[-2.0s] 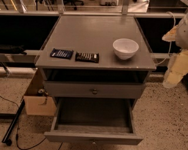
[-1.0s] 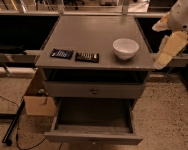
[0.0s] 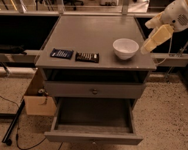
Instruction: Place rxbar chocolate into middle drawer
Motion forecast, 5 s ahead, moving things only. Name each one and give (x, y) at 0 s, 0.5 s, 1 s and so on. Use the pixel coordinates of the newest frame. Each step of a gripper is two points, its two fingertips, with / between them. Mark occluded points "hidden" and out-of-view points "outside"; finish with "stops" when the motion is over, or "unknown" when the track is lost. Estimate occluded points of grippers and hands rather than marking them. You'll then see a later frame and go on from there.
robot gripper: (143, 52)/(146, 25) (132, 49)/(138, 22) (119, 46)/(128, 20) (106, 48)/(119, 23) (101, 50)/(115, 25) (97, 50)/(112, 27) (88, 52)/(103, 30) (82, 54)/(96, 33) (80, 57)/(93, 35) (80, 59)/(91, 38) (79, 61)/(90, 40)

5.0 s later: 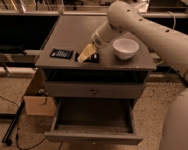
black chocolate RXBAR: (87, 57) (87, 57) (87, 57) (87, 57) (87, 57) (88, 57) (89, 56) (91, 53) (98, 44) (104, 48) (108, 63)
robot gripper: (79, 61)/(90, 40) (79, 64)/(90, 43) (79, 66)/(89, 45) (79, 65)/(88, 47) (80, 63)/(86, 50) (81, 61)/(84, 53) (82, 59)/(84, 53) (84, 56)/(86, 50) (91, 47)/(93, 41) (97, 50)/(99, 44) (101, 65)/(103, 58)

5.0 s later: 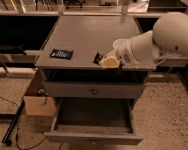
black chocolate RXBAR: (108, 63) (109, 68) (108, 71) (110, 84) (109, 98) (108, 98) (107, 97) (105, 107) (103, 117) (103, 119) (101, 122)
robot gripper: (101, 65)/(103, 58) (101, 71)/(103, 64) (101, 73)/(103, 66) (102, 86)/(104, 79) (102, 99)/(103, 93) (101, 99)/(103, 93) (101, 98)/(102, 93) (99, 108)/(100, 103) (97, 117)/(98, 112) (96, 119)/(98, 114) (95, 122)/(96, 117)

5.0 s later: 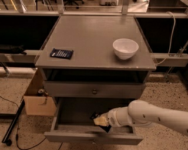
black chocolate RXBAR: (101, 122) (100, 121) (100, 119) (101, 116) (101, 116) (101, 116) (101, 117) (101, 118) (101, 118) stops
robot gripper: (95, 122)/(96, 117) (94, 122)/(95, 117) (95, 119)/(96, 115) (95, 116)/(97, 112) (95, 116)/(97, 112) (96, 116)/(97, 112) (96, 117)/(97, 113) (96, 118)/(97, 114) (96, 118)/(97, 115) (95, 119)/(97, 114) (93, 120)/(98, 112)

